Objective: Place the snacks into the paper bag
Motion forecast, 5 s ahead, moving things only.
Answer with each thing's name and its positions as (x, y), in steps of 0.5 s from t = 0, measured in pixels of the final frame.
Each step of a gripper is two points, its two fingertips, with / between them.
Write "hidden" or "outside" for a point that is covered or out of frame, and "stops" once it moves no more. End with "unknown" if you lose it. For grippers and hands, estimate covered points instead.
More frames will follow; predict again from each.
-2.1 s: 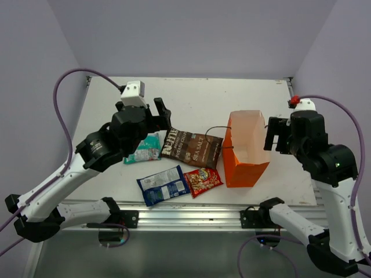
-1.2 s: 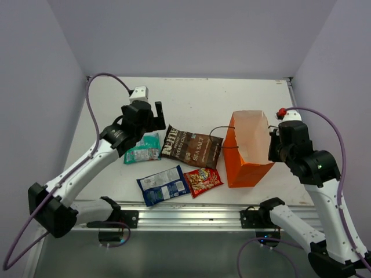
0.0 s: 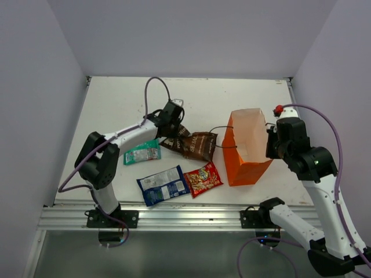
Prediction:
brown potato chip bag: (190, 144) (211, 95) (233, 122) (243, 134) (246, 140) (252, 145) (253, 153) stops
blue snack bag: (163, 185) (163, 185) (163, 185) (163, 185) (163, 185) (163, 185) (163, 185) (163, 185) (163, 185) (163, 184) (200, 148)
robot's left gripper: (174, 133)/(175, 133) (196, 73)/(197, 73) (220, 105)/(221, 105) (225, 112)/(226, 112) (232, 124)/(232, 124) (260, 128)/(267, 132) (263, 120)/(271, 125) (150, 128)/(167, 128) (158, 169)/(177, 173) (170, 177)/(170, 177) (196, 123)/(196, 123)

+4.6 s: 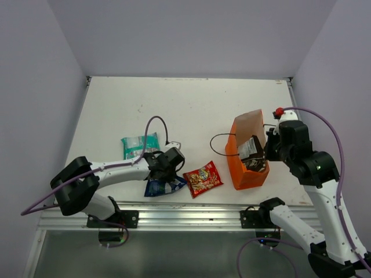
blue snack bag: (163, 184) (209, 139) (245, 126) (255, 140) (254, 145) (251, 146) (249, 147) (249, 147) (250, 147) (250, 147) (253, 148)
teal snack bag: (141, 148) (141, 148) (141, 148) (141, 148) (141, 148) (141, 148) (141, 148) (141, 148) (145, 145) (195, 120) (253, 118)
robot's left gripper: (170, 176)/(170, 176) (205, 102)/(205, 102) (258, 126)/(258, 126) (269, 126)/(269, 126) (259, 137)/(259, 137) (247, 115)/(263, 122) (165, 106)/(185, 104) (130, 153)/(150, 151) (138, 151)/(139, 151) (189, 105)/(189, 105) (262, 133)/(263, 133)

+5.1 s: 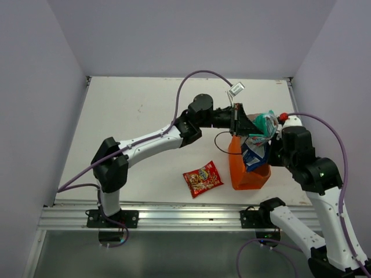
teal snack bag: (262, 127) (256, 135) (253, 142) (252, 140) (251, 139) stops
red snack bag: (203, 180) (203, 180) (203, 180) (203, 180) (203, 180) (203, 180) (206, 181) (207, 181) (208, 180) (203, 170) (231, 121)
robot's left gripper: (263, 134)/(263, 134) (253, 140)/(254, 140) (247, 148)/(251, 148) (223, 127)/(237, 136) (183, 163)/(200, 172) (187, 175)/(202, 184) (194, 181)/(194, 181) (189, 167)/(194, 170) (187, 174)/(202, 186) (195, 177)/(195, 177) (219, 123)/(219, 123)

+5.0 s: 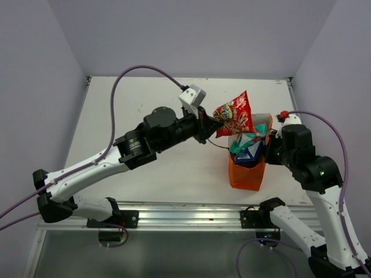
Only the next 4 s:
blue snack bag: (249, 149) (252, 152) (251, 151) (250, 151) (250, 151) (250, 151) (239, 144) (206, 141) (201, 140)
teal snack bag: (249, 138) (250, 143) (252, 142) (253, 141) (253, 141) (254, 141) (238, 136) (206, 129) (201, 127)
red snack bag: (234, 116) (264, 133) (259, 132) (256, 131) (256, 131) (255, 129) (239, 123) (205, 116) (197, 115)
orange paper bag: (249, 152) (251, 153) (251, 153) (251, 153) (251, 153) (251, 153) (234, 148) (203, 146) (199, 145)
robot's left gripper: (223, 123)/(223, 123) (255, 134)/(255, 134) (238, 132)/(255, 145) (228, 112)/(251, 126) (232, 138)/(249, 150) (238, 146)/(238, 146) (219, 135)/(219, 135) (194, 140)/(194, 140) (179, 133)/(193, 136)
robot's right gripper: (263, 151)/(263, 151) (266, 152)/(266, 152) (265, 151)/(265, 151) (264, 150)/(264, 150) (264, 150)/(264, 150) (264, 151)/(264, 151) (255, 140)/(255, 140) (220, 134)/(220, 134) (214, 133)/(217, 132)

